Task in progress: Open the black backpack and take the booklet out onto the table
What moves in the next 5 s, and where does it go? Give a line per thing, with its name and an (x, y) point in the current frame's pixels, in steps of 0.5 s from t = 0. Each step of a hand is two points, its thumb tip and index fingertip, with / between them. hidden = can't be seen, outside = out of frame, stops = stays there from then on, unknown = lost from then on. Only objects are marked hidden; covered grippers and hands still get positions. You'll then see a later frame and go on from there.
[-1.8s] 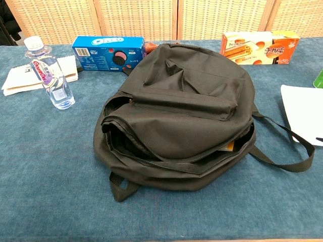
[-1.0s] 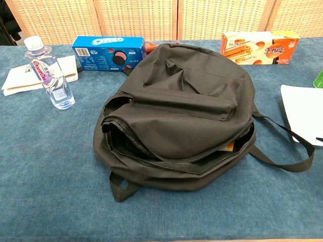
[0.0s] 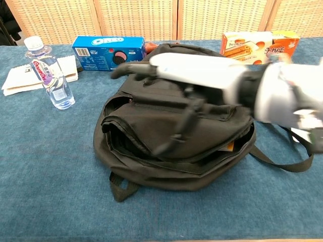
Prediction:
black backpack: (177, 120) (177, 120) (177, 120) (177, 120) (175, 116) (172, 105) (170, 100) (170, 99) (171, 99) (170, 97) (170, 95)
left robot hand: outside outside outside outside outside (0, 124)/(18, 53) (27, 125)/(54, 54) (84, 141)/(116, 79) (130, 148)/(158, 97) (165, 149)/(187, 103) (183, 150)/(202, 104)
right robot hand: (154, 153)/(111, 76) (104, 150)/(77, 82) (118, 147)/(96, 84) (151, 126)/(131, 91) (166, 89)/(146, 64) (168, 48)/(155, 26) (170, 35)/(161, 15) (172, 32)/(163, 12) (171, 27)/(163, 7) (169, 23)/(161, 3) (170, 16)/(163, 0)

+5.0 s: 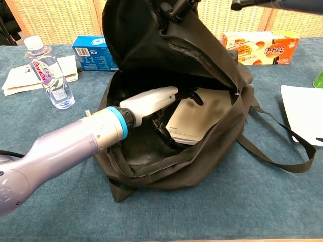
black backpack: (170, 95) (170, 93) (171, 93) (171, 93) (178, 98) (182, 106) (180, 115) (180, 117) stops
beige booklet with yellow spine: (205, 119) (204, 115) (208, 107) (207, 106) (188, 98) (163, 84) (114, 51) (35, 73) (0, 116) (9, 98) (11, 93)
left robot hand: (183, 150)/(202, 104) (194, 149)/(212, 106) (201, 129)/(220, 108) (199, 125)/(209, 115) (176, 100)/(186, 89) (147, 60)/(153, 45) outside outside outside outside outside
right robot hand: (170, 16)/(163, 0) (168, 9)/(161, 0) (172, 5)/(167, 0) (178, 5)/(172, 0) (210, 21)/(205, 8) (232, 47)/(227, 30) (228, 79)/(222, 61) (218, 90)/(214, 70) (214, 96)/(210, 75) (206, 117)/(187, 73) (235, 104)/(197, 47)

